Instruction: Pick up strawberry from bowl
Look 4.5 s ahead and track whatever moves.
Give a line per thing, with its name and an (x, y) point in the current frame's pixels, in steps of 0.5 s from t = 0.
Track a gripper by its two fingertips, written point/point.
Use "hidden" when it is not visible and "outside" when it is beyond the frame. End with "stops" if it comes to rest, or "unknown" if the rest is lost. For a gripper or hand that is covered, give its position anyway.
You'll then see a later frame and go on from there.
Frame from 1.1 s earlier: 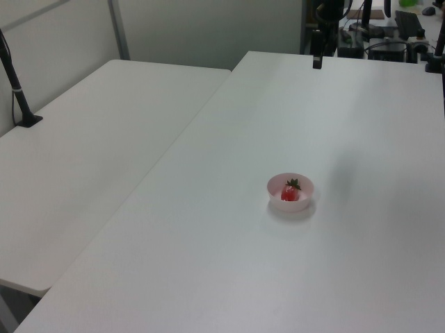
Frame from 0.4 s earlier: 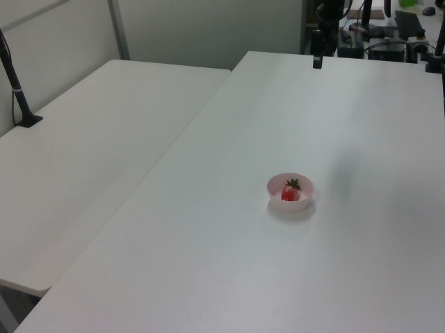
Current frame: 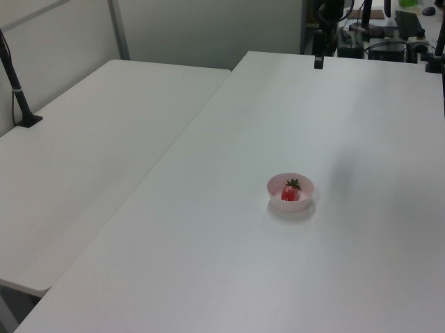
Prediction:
red strawberry: (291, 192) (291, 192) (291, 192) (291, 192) (292, 192) (298, 191) (297, 187) (300, 160) (326, 113) (350, 133)
gripper: (327, 55)/(319, 69) (318, 76)/(313, 91) (293, 144)/(290, 162) (290, 177)/(289, 195) (293, 186)/(292, 205) (291, 195)/(290, 203) (289, 193)/(289, 201) (285, 165)/(285, 172) (324, 116)/(324, 121) (350, 140)/(350, 145)

